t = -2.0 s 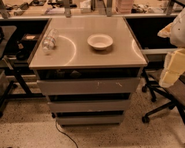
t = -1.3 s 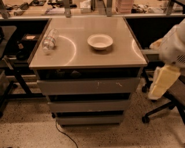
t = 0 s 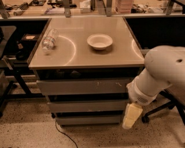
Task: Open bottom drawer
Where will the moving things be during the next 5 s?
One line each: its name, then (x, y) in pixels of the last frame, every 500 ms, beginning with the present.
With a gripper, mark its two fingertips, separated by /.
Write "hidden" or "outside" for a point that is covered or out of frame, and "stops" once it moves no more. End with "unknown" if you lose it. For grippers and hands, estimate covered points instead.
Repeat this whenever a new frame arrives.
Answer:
white gripper with yellow fingers: (126, 127)/(127, 86) (120, 137)/(123, 100) (118, 140)/(122, 105) (115, 145)/(121, 113) (112, 147)/(118, 121) (112, 147)/(118, 121) (110, 146)/(117, 122) (108, 143)/(116, 121) (107, 142)/(114, 121) (104, 141)/(112, 120) (103, 138)/(111, 118)

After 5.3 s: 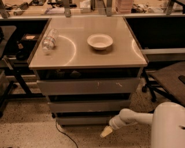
white gripper with yellow fingers: (102, 136)/(110, 117) (101, 138)/(109, 119) (101, 138)/(109, 119) (101, 135)/(109, 116) (100, 133)/(108, 114) (100, 133)/(108, 114) (100, 133)/(108, 114) (100, 133)/(107, 114) (100, 133)/(107, 114) (102, 135)/(109, 116) (105, 138)/(111, 119)

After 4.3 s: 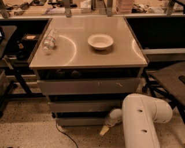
gray cabinet drawer: (90, 119) (90, 121) (90, 124) (90, 128) (90, 128) (90, 128) (91, 130) (91, 131) (91, 132) (91, 132) (91, 134)
white gripper with yellow fingers: (101, 135)/(108, 116) (104, 137)/(110, 118) (107, 142)/(113, 124) (109, 146)/(115, 129) (109, 147)/(114, 129) (111, 147)/(115, 132) (113, 147)/(117, 134) (116, 147)/(119, 137) (117, 147)/(119, 138) (118, 147)/(120, 140) outside

